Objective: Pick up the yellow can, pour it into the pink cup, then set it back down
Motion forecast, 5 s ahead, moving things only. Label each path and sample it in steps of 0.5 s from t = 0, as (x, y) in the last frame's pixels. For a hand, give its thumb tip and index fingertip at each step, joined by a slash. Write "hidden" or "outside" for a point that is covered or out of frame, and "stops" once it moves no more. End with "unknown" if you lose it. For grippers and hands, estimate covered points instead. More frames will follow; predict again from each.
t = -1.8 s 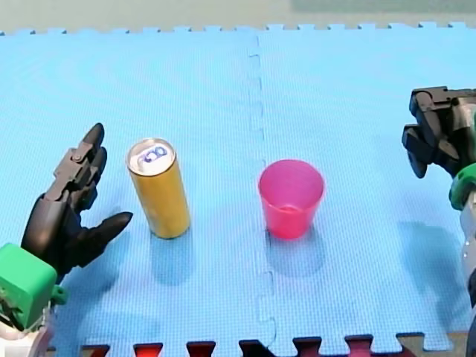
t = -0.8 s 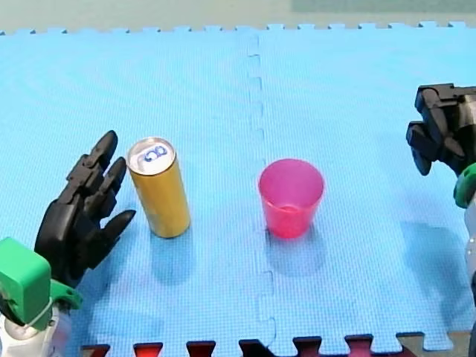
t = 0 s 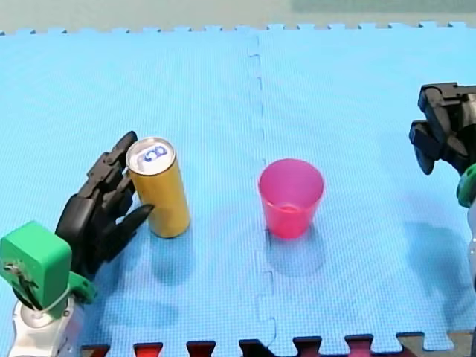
yellow can: (159, 189) (161, 188) (163, 187) (163, 187) (162, 187) (162, 187) (162, 187) (162, 187) (165, 179) (159, 175) (160, 142)
left hand: (152, 206)/(133, 133) (163, 206)/(144, 130) (169, 206)/(151, 129) (166, 202)/(147, 126) (163, 197)/(143, 121) (170, 190)/(148, 117) (183, 193)/(155, 119) (188, 194)/(157, 119) (186, 181)/(159, 130) (181, 176)/(153, 131) (182, 148)/(151, 98)

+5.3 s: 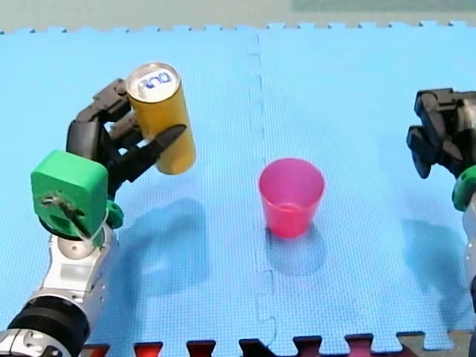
yellow can: (161, 118) (181, 115) (200, 105) (209, 97) (224, 101) (235, 113) (237, 119) (236, 118) (231, 115) (224, 108) (189, 111)
left hand: (184, 127)/(151, 74) (206, 133)/(182, 61) (229, 134)/(213, 57) (240, 127)/(226, 49) (250, 133)/(246, 56) (251, 146)/(260, 70) (249, 151)/(266, 77) (247, 150)/(263, 77) (242, 147)/(257, 73) (240, 141)/(246, 63) (215, 136)/(196, 63)
right hand: (424, 177)/(441, 150) (418, 179)/(435, 151) (415, 182)/(430, 153) (414, 183)/(428, 154) (414, 181)/(429, 152) (414, 181)/(429, 152) (414, 181)/(430, 152) (415, 181)/(431, 152) stops

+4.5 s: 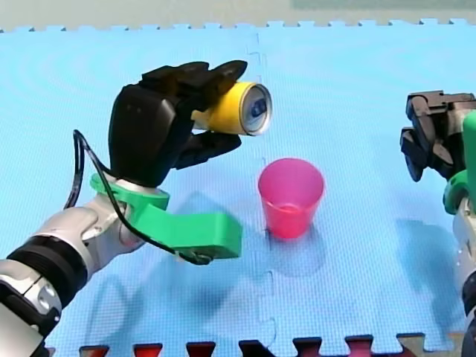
yellow can: (224, 108) (189, 111) (157, 116) (141, 130) (139, 158) (146, 179) (154, 185) (151, 186) (141, 187) stops
left hand: (240, 141)/(246, 63) (215, 136)/(196, 63) (189, 132)/(149, 66) (166, 135)/(123, 89) (158, 158)/(116, 123) (170, 182)/(132, 138) (181, 192)/(145, 137) (178, 191)/(141, 138) (173, 189)/(105, 123) (173, 189)/(99, 114) (173, 198)/(105, 115)
right hand: (416, 181)/(432, 152) (418, 180)/(434, 152) (420, 180)/(436, 152) (420, 182)/(437, 153) (421, 182)/(437, 153) (423, 182)/(439, 153) (425, 182)/(441, 153) stops

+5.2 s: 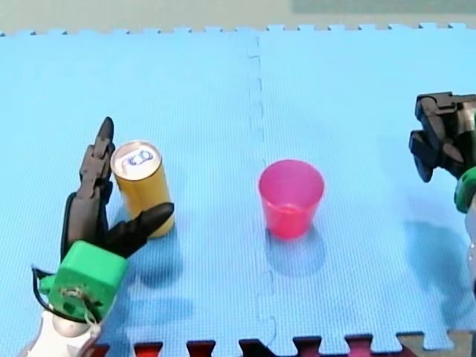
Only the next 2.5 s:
left hand: (173, 206)/(109, 118) (160, 203)/(92, 116) (148, 201)/(75, 115) (129, 193)/(53, 112) (141, 202)/(69, 118) (151, 210)/(83, 123)

